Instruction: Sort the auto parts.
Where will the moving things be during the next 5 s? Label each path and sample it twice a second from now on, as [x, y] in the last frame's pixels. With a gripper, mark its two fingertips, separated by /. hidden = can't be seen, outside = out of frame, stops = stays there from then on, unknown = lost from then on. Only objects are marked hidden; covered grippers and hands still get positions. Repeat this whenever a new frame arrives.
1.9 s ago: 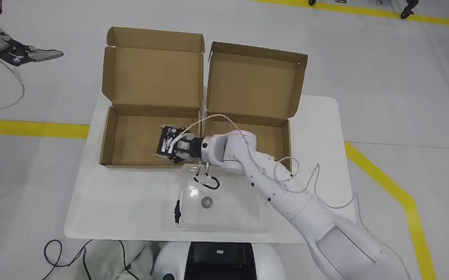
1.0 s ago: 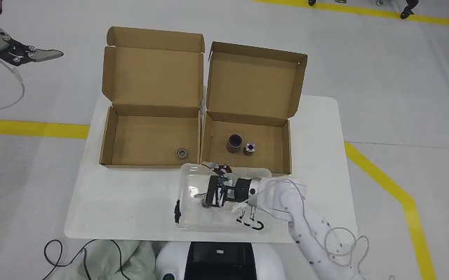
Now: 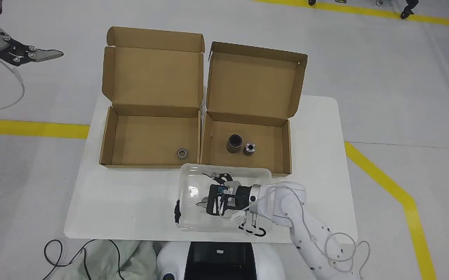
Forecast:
tapered roller bearing: [207, 202] [207, 202] hidden hidden hidden hidden hidden hidden hidden [199, 184] [198, 174]
robot's right gripper: [198, 208]/[205, 172] [199, 207]/[204, 181] [202, 207]/[204, 171] [204, 209]/[204, 175] [205, 213]/[204, 178] [205, 205]/[206, 171] [201, 211]/[201, 177] [202, 207]/[202, 183] [201, 196]/[201, 191] [197, 193]/[197, 188] [191, 184]/[192, 177]

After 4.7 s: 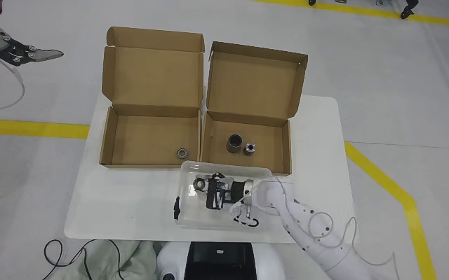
tapered roller bearing: [199, 184] [196, 168] [194, 151] [191, 135] [187, 139] [183, 145] [176, 151] [170, 153] hidden hidden hidden
robot's right gripper: [195, 189]/[196, 184] [190, 177]/[191, 171] [188, 159]/[190, 152] [186, 144]/[189, 135] [183, 140]/[186, 131] [180, 153]/[182, 145] [171, 160]/[172, 153] [163, 156]/[164, 150] [170, 143]/[171, 138] [169, 139]/[171, 135] [172, 138]/[175, 131]

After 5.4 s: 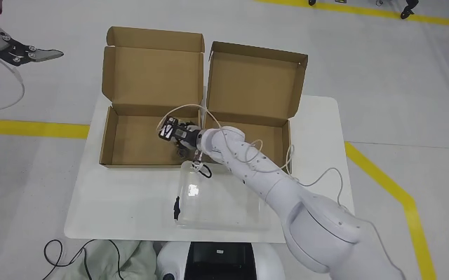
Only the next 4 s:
robot's right gripper: [169, 139]/[176, 124] [155, 139]/[161, 122] [163, 147]/[170, 128] [195, 157]/[216, 120] [227, 155]/[259, 120] [256, 160]/[292, 131] [278, 173]/[318, 147] [308, 183]/[356, 161] [318, 200]/[366, 175]

